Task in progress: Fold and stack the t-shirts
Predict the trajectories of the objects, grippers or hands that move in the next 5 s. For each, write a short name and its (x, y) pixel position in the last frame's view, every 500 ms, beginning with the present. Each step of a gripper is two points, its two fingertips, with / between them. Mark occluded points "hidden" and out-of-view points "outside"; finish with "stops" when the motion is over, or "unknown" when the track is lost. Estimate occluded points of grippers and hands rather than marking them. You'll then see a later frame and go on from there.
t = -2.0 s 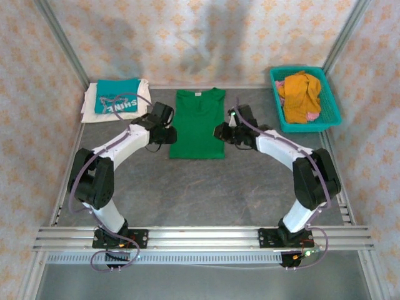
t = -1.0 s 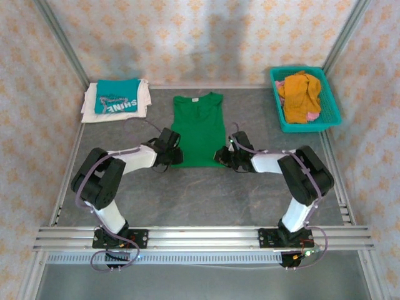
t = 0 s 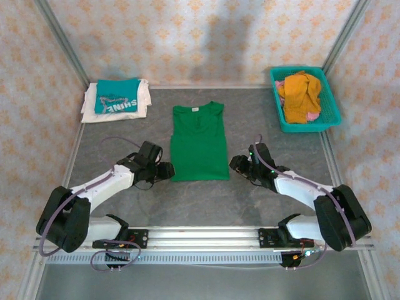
green t-shirt: (199, 144) (199, 144) (199, 144) (199, 144) (199, 144) (199, 144) (199, 144) (199, 144) (198, 151) (197, 143) (197, 135)
robot's left gripper: (163, 175)/(172, 172) (169, 181)/(178, 179) (170, 181)/(177, 179) (175, 174)/(182, 172) (176, 174)/(176, 174) (175, 174)/(175, 174) (175, 175)/(175, 175) (175, 175)/(175, 175) (171, 182)/(171, 182) (171, 169)/(171, 169) (172, 125)/(172, 125)
robot's right gripper: (232, 163)/(238, 167) (230, 161)/(236, 165) (232, 166)/(237, 169) (231, 165)/(237, 169) (225, 171)/(232, 175) (225, 171)/(231, 175) (221, 173)/(226, 176) (224, 175)/(224, 175) (226, 182)/(226, 182) (225, 166)/(225, 166) (219, 121)/(219, 121)

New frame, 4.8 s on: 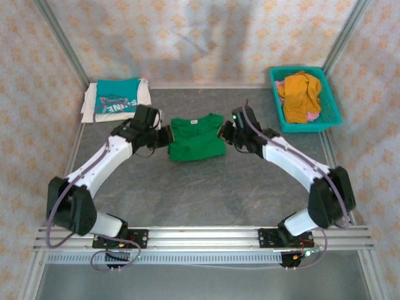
green t-shirt: (197, 138) (197, 131) (197, 131) (196, 134) (195, 138) (194, 139) (195, 138) (199, 136) (186, 121) (162, 102) (139, 87)
robot's left gripper: (171, 139)/(171, 139) (171, 113)/(174, 112) (166, 122)/(175, 120) (178, 139)/(184, 138) (170, 142)/(178, 140) (164, 135)/(177, 132) (169, 140)/(179, 139) (186, 136)/(187, 136) (168, 116)/(169, 116) (144, 81)/(145, 81) (133, 72)/(134, 72)
robot's right gripper: (221, 133)/(221, 133) (217, 110)/(220, 112) (214, 117)/(218, 119) (207, 135)/(208, 136) (207, 136)/(212, 140) (217, 124)/(225, 130) (218, 129)/(226, 135) (221, 130)/(229, 136) (216, 121)/(224, 126) (195, 116)/(206, 120) (188, 117)/(201, 119)

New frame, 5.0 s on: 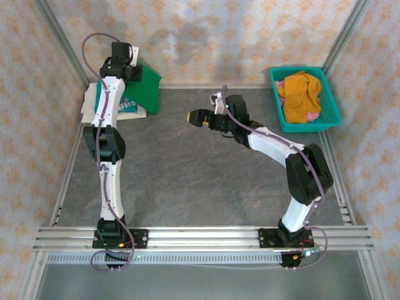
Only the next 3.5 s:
green t-shirt: (139, 87) (129, 88) (118, 94) stops
robot's left gripper: (133, 72)/(134, 72) (111, 70)/(112, 70) (75, 81)/(97, 80) (74, 83)/(100, 74) (115, 142)/(138, 138) (121, 143)/(142, 141) (121, 139)/(143, 138) (121, 139)/(143, 138)
robot's right gripper: (188, 117)/(201, 119) (188, 117)/(202, 119) (188, 115)/(202, 117) (216, 110)/(236, 110) (260, 126)/(283, 132) (282, 138)/(304, 147) (273, 141)/(294, 147) (271, 135)/(292, 141)

